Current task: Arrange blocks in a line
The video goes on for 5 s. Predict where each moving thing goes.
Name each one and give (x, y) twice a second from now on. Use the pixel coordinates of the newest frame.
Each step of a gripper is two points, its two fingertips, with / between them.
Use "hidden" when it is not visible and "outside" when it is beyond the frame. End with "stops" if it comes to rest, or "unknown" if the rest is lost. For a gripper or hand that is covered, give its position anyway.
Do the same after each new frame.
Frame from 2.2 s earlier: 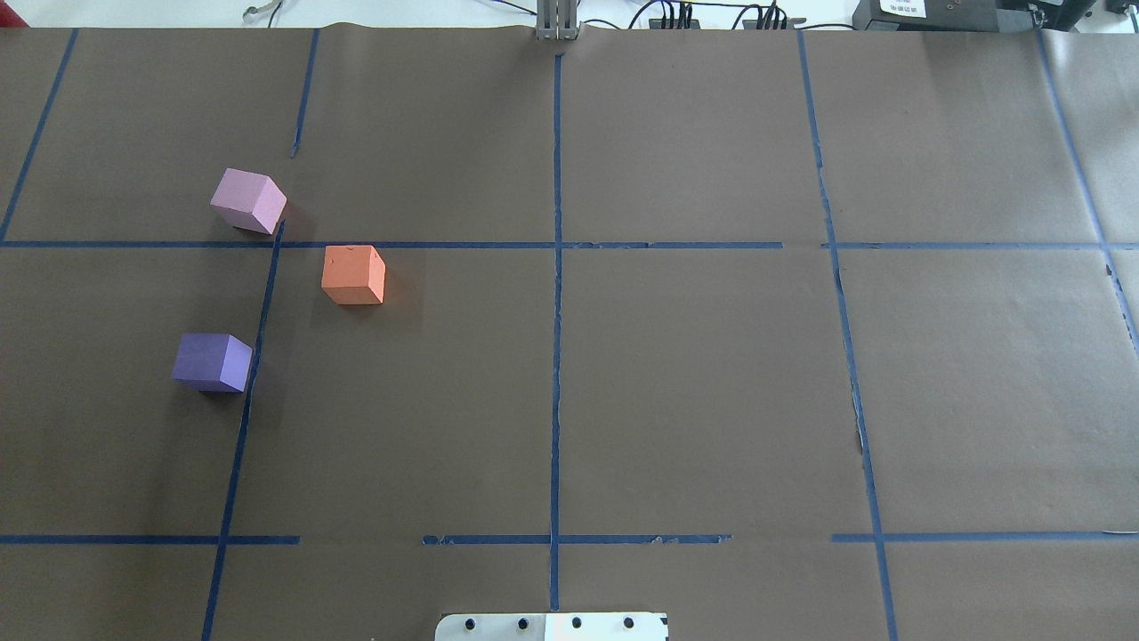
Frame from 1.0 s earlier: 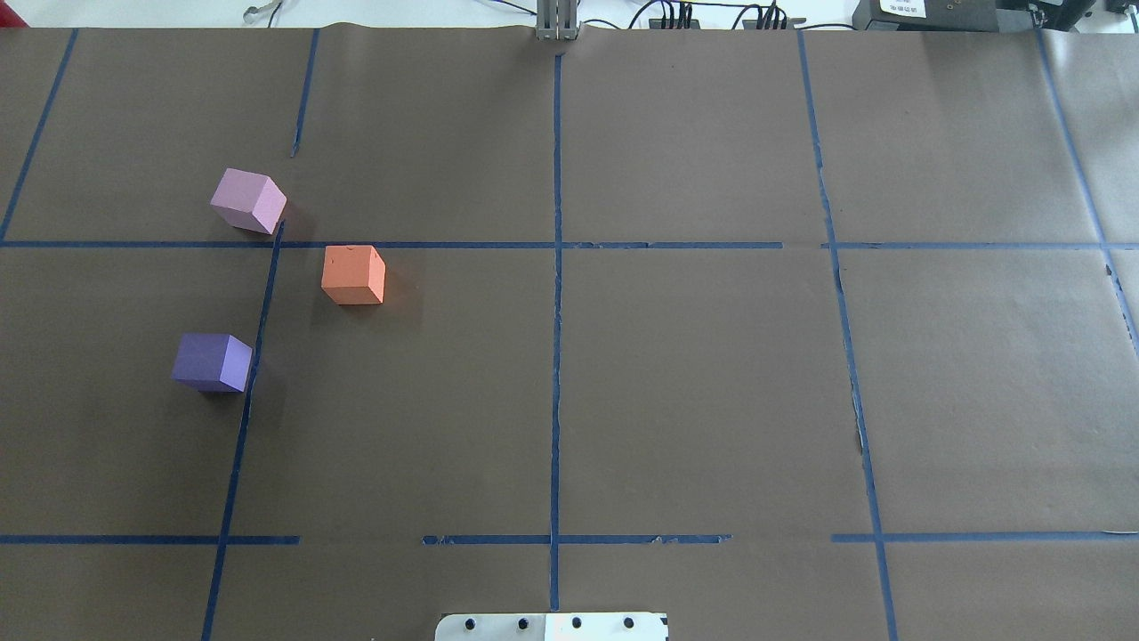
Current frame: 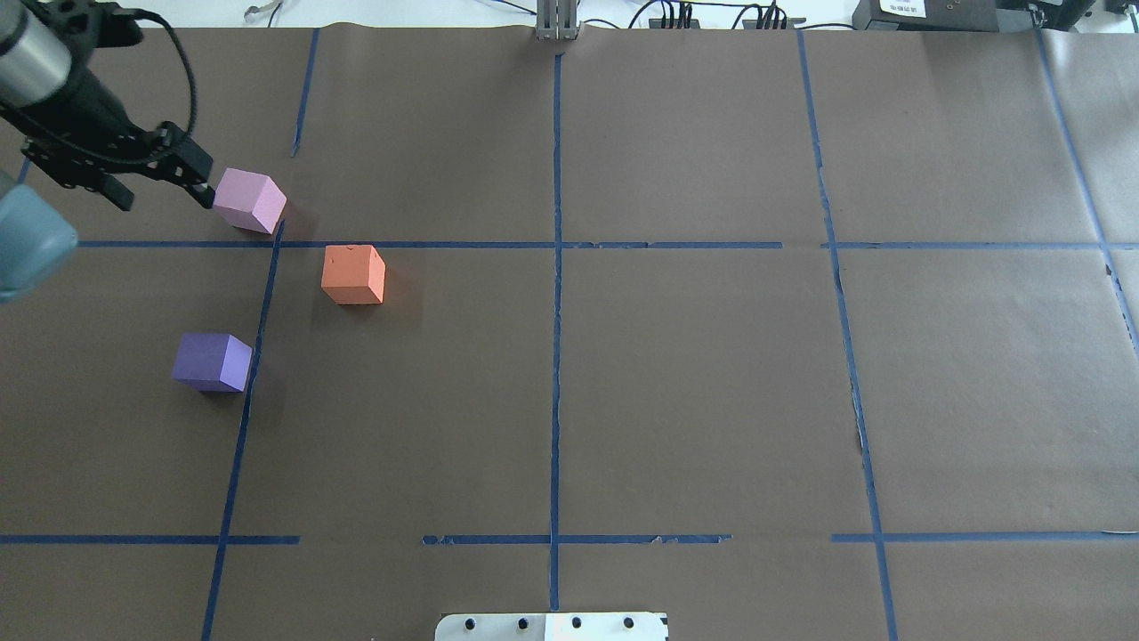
orange block: (354, 274) (354, 274) (354, 274) (354, 274) (354, 274) (354, 274) (354, 274) (354, 274) (319, 251) (264, 214) (218, 188)
robot's left gripper: (142, 209)/(218, 208) (253, 260)/(321, 260) (292, 253)/(358, 254) (303, 248)/(368, 251) (314, 257)/(378, 258) (317, 267)/(381, 268) (322, 273)/(385, 274) (325, 275)/(382, 276) (319, 250)/(357, 250) (252, 202)/(297, 203) (186, 187)/(234, 191)

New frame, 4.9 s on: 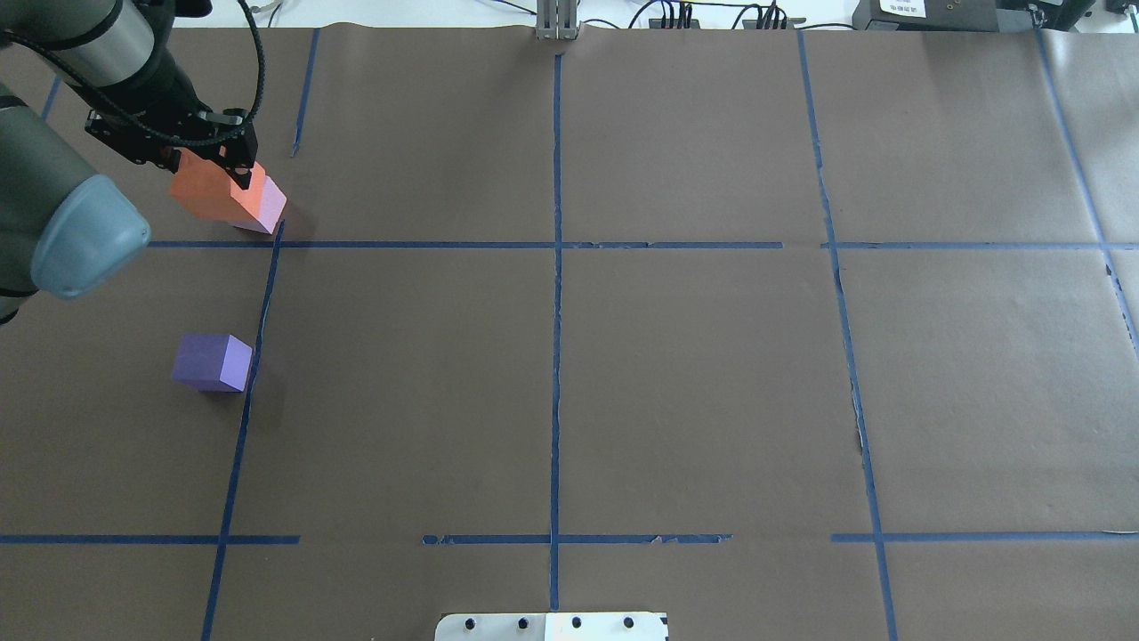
orange block: (219, 183) (212, 207) (205, 230) (201, 250) (206, 258) (212, 264) (218, 267) (224, 269) stops
robot's left gripper: (195, 183)/(243, 186) (139, 212)/(185, 221) (154, 235)/(196, 238) (186, 252)/(226, 254) (193, 261)/(231, 263) (195, 266)/(233, 268) (203, 267)/(239, 269) (207, 269)/(244, 271) (199, 267)/(251, 270) (192, 262)/(254, 266) (149, 213)/(215, 218)

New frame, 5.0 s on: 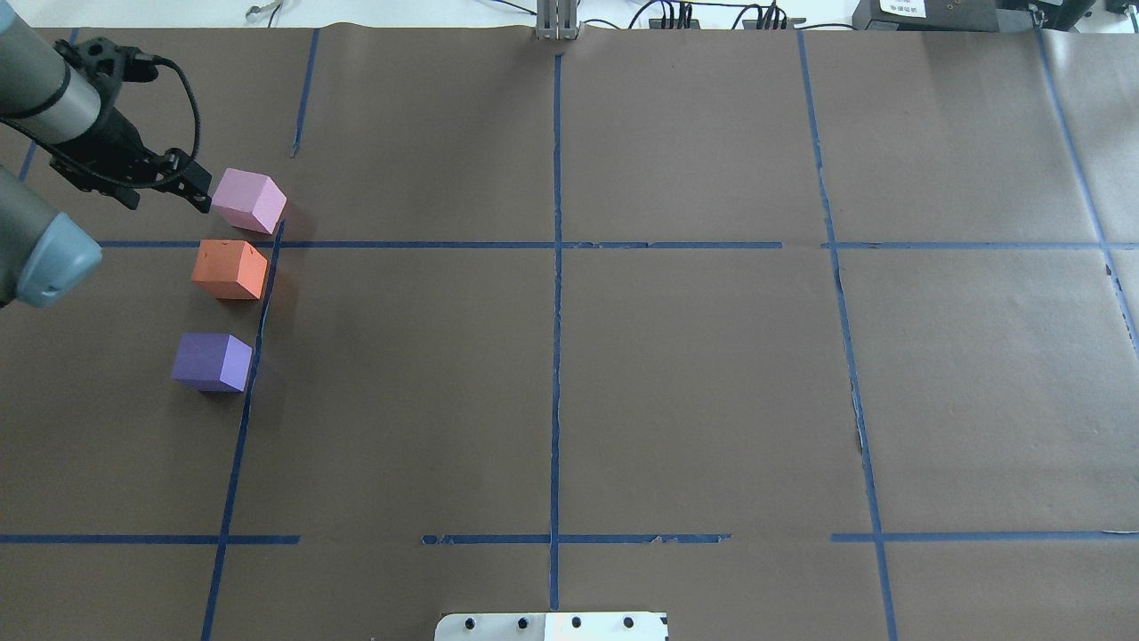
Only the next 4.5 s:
robot's left gripper: (141, 208)/(208, 212) outside/(49, 154) outside outside outside outside outside stops

